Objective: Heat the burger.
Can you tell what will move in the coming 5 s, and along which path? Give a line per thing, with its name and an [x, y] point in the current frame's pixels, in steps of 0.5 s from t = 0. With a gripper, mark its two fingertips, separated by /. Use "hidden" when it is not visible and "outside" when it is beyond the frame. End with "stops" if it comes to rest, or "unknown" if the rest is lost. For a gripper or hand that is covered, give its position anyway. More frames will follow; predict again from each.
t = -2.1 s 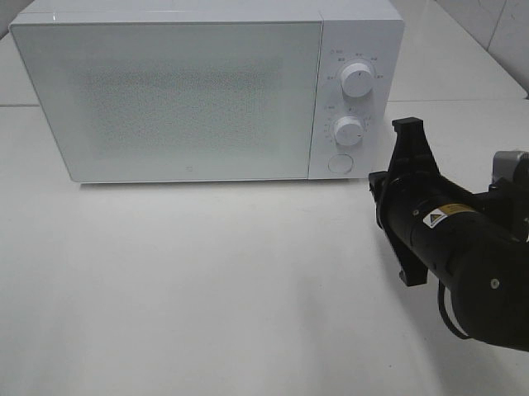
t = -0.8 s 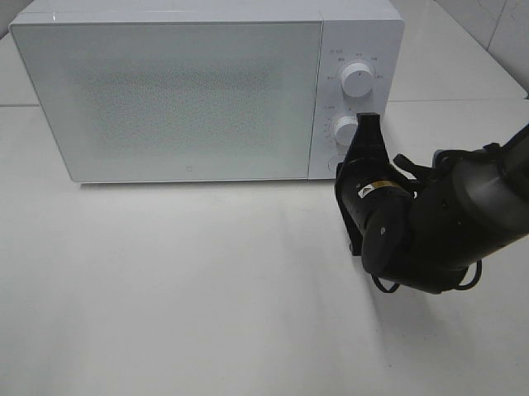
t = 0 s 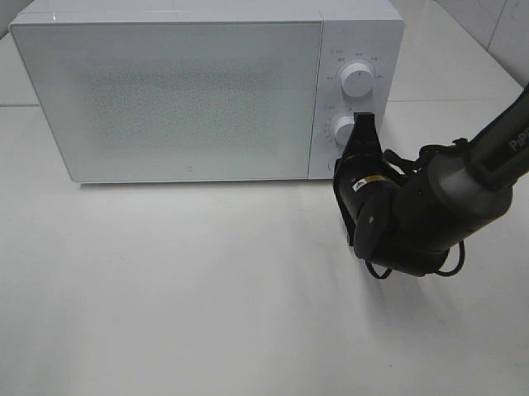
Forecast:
white microwave door: [176, 101] [176, 101] [176, 101] [176, 101] [172, 118] [141, 144] [110, 169] [85, 190] stops
right gripper: [341, 163]/[343, 170] [335, 160]/[336, 167] [335, 163]/[336, 170] [337, 162]/[339, 168] [338, 160]/[340, 167] [337, 159]/[339, 165] [336, 158]/[338, 164] [335, 157]/[337, 163] [334, 162]/[336, 168] [306, 168]/[326, 191] [320, 169]/[339, 206]

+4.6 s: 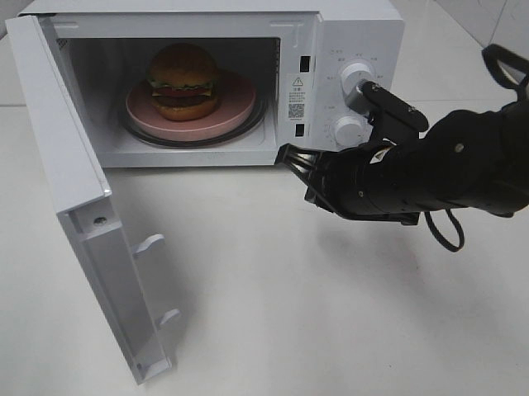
right gripper: [299, 169]/[324, 196] [325, 169]/[342, 208] [352, 169]/[361, 220] [351, 136]/[360, 197] [339, 136]/[355, 195] [316, 142]/[331, 201] [268, 126]/[281, 179] [240, 117]/[250, 167] [219, 119]/[229, 167] [203, 115]/[209, 160] [200, 115]/[206, 160]

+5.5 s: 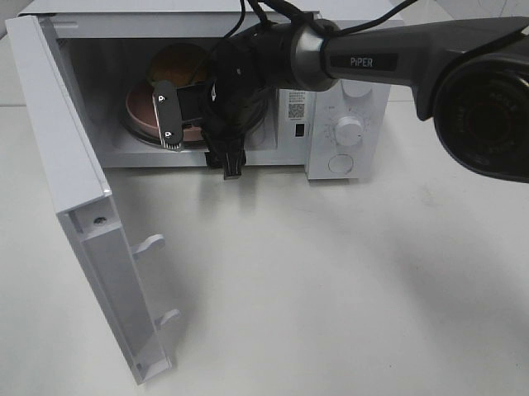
pink plate: [191, 105] [191, 105] [195, 106] [199, 107] [198, 113] [197, 120] [207, 138] [258, 158] [289, 159] [366, 181] [448, 192]
burger: [184, 82] [184, 82] [188, 83] [193, 84] [192, 89] [192, 93] [200, 109] [249, 125] [286, 121] [359, 143] [442, 154]
right gripper: [202, 114]/[207, 158] [193, 116]/[197, 152] [196, 131]/[198, 140] [201, 133]/[202, 141] [207, 143]/[208, 151] [213, 152]/[214, 161] [236, 172]/[238, 181] [303, 194]/[304, 205] [339, 206]/[341, 218] [365, 236]/[372, 247] outside

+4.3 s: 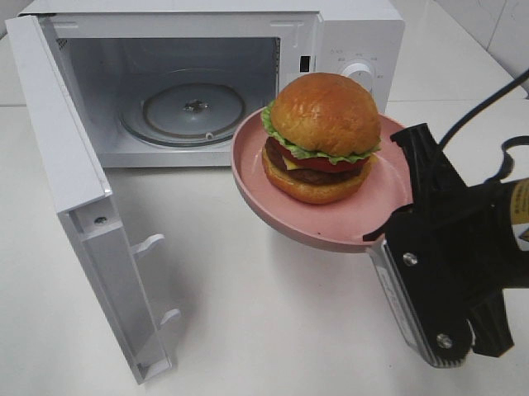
pink plate: [328, 177] [410, 187] [491, 197] [527, 200] [527, 210] [527, 234] [527, 257] [527, 278] [527, 286] stops
burger: [321, 138] [403, 149] [486, 160] [527, 161] hidden hidden hidden hidden hidden hidden hidden
right gripper: [365, 236]/[372, 247] outside outside outside outside outside outside outside [525, 293]/[527, 317] [502, 263]/[517, 299] [474, 225]/[504, 276]

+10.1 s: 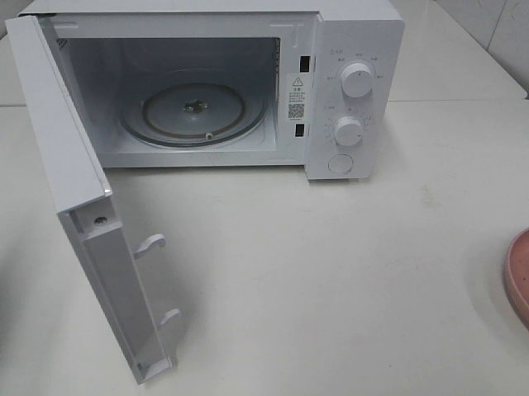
white microwave door: [85, 190] [90, 188] [96, 186] [143, 157] [159, 138] [168, 120] [175, 105] stops
left gripper: outside outside [55, 156]/[50, 213] [112, 139]/[117, 186] [156, 118]/[172, 157] [198, 96]/[224, 128] [234, 80]/[270, 105] [251, 86]/[288, 109] [259, 84]/[291, 106] [271, 130]/[279, 168] [187, 144]/[192, 205]

